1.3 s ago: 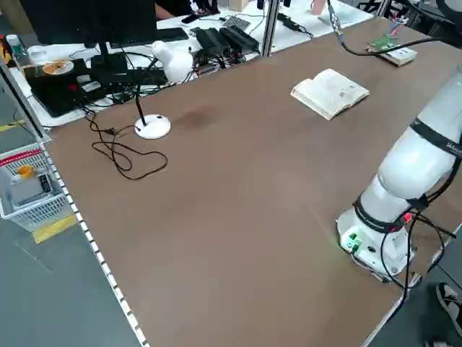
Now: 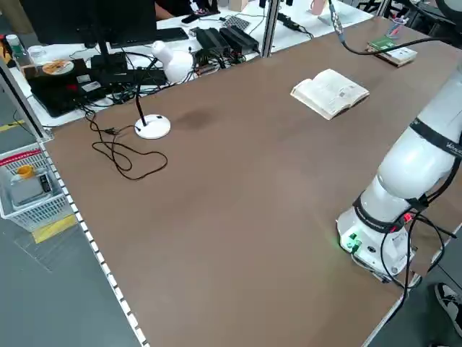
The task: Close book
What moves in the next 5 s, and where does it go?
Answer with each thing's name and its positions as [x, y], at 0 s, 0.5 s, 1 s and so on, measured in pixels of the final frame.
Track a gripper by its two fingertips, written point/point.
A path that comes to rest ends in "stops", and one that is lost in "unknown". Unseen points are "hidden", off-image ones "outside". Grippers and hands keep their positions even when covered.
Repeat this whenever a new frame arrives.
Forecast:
black two-finger gripper: [263, 7]/[289, 6] [272, 10]/[299, 9] [281, 12]/[308, 12] [290, 14]/[318, 15] [295, 22]/[322, 23] [300, 29]/[327, 30] [305, 37]/[332, 38] [306, 46]/[335, 46] [307, 51]/[336, 52] [308, 57]/[337, 58] [308, 61]/[336, 62]

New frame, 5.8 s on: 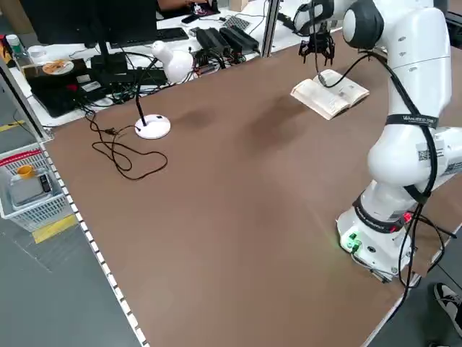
black two-finger gripper: [304, 63]/[331, 65] [302, 65]/[330, 67] [301, 67]/[329, 70] [301, 70]/[329, 73] [300, 72]/[328, 75] [300, 74]/[328, 78] [300, 76]/[328, 81] stops

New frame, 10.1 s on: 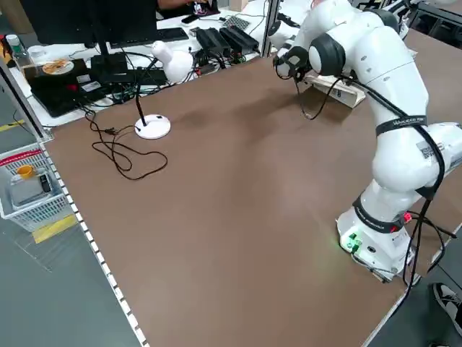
black two-finger gripper: [302, 76]/[323, 83] [300, 75]/[321, 82] [301, 74]/[321, 81] [303, 73]/[323, 79] [307, 71]/[327, 77] [311, 70]/[331, 75] [316, 67]/[337, 73] [319, 66]/[341, 72] [322, 66]/[344, 70] [324, 65]/[347, 69] [322, 63]/[346, 66]

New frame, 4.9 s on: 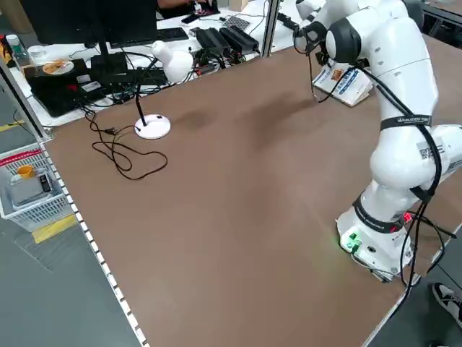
black two-finger gripper: [323, 64]/[346, 68] [319, 56]/[343, 58] [315, 48]/[339, 49] [310, 40]/[335, 40] [305, 32]/[331, 32] [291, 23]/[317, 23] [275, 17]/[301, 17] [266, 14]/[291, 14] [262, 14]/[286, 13] [257, 13]/[281, 11] [262, 12]/[285, 9]

